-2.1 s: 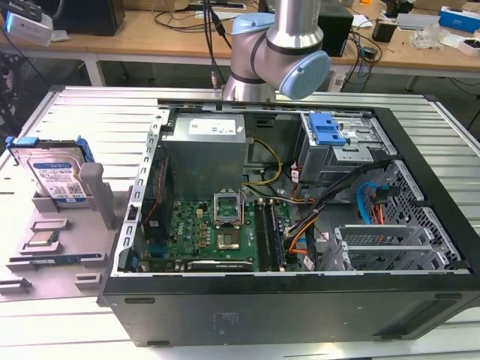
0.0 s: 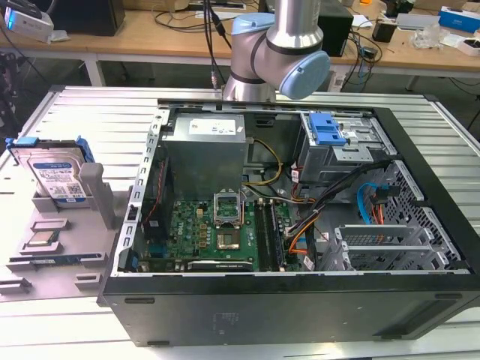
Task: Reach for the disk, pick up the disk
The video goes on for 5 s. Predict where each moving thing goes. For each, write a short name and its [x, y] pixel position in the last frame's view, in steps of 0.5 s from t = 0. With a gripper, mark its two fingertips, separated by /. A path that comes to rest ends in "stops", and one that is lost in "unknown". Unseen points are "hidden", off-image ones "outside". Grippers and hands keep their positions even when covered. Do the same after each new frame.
black two-finger gripper: [13, 133]/[0, 150] [15, 127]/[1, 146] [18, 122]/[3, 141] [20, 119]/[5, 138] [21, 119]/[6, 139] [22, 121]/[8, 141] [26, 126]/[12, 146] [30, 132]/[16, 152] [36, 138]/[23, 160] [37, 141]/[25, 162] [38, 142]/[27, 164]

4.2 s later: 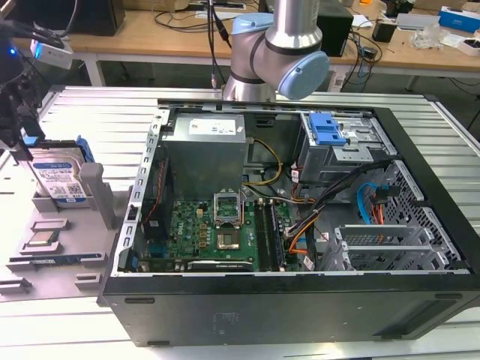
black two-finger gripper: [37, 139]/[24, 160] [38, 141]/[26, 163] [38, 143]/[27, 165] [39, 145]/[28, 167] [40, 146]/[29, 168] [41, 148]/[29, 169] [41, 149]/[30, 170] [42, 150]/[31, 172] [43, 151]/[32, 173] stops

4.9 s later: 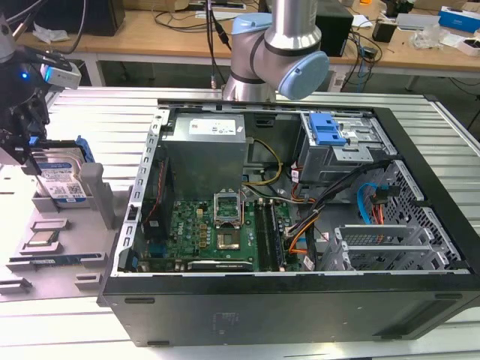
hard disk in blue caddy: [55, 171] [55, 172] [55, 172] [55, 172] [54, 170] [53, 167] [52, 165] [51, 163] [50, 160] [48, 157] [47, 155]
black two-finger gripper: [43, 153]/[33, 175] [41, 158]/[35, 173] [40, 160]/[35, 172] [40, 160]/[35, 172] [38, 157]/[34, 169] [37, 155]/[33, 167] [36, 153]/[31, 165] [35, 150]/[30, 162] [33, 147]/[29, 159] [31, 144]/[27, 156] [30, 142]/[25, 154]

